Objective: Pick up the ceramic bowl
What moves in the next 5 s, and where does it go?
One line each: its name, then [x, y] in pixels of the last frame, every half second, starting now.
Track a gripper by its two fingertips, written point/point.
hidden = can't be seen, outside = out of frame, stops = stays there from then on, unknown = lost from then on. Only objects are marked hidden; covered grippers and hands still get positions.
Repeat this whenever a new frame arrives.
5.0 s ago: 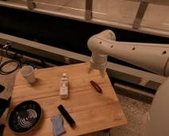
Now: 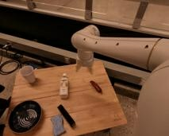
robot's right gripper: [77, 71]/[93, 73] [76, 70]/[92, 72] [73, 70]/[90, 72] [72, 70]/[88, 71] [55, 71]/[72, 71] [39, 78]/[57, 76] [31, 81]/[49, 77] [27, 82]/[45, 78] [22, 83]/[41, 79] [22, 87]/[41, 82] [26, 94]/[44, 91]

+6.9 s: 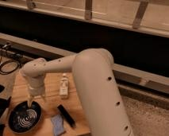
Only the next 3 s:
black ceramic bowl: [26, 117] [25, 118] [22, 118] [20, 117] [17, 114] [14, 112] [11, 109]
robot's right gripper: [29, 106]/[46, 101] [29, 115]/[46, 111] [34, 117]/[40, 115] [34, 113]/[37, 113] [32, 110]/[35, 109] [30, 107]/[32, 106] [27, 104]/[30, 103]

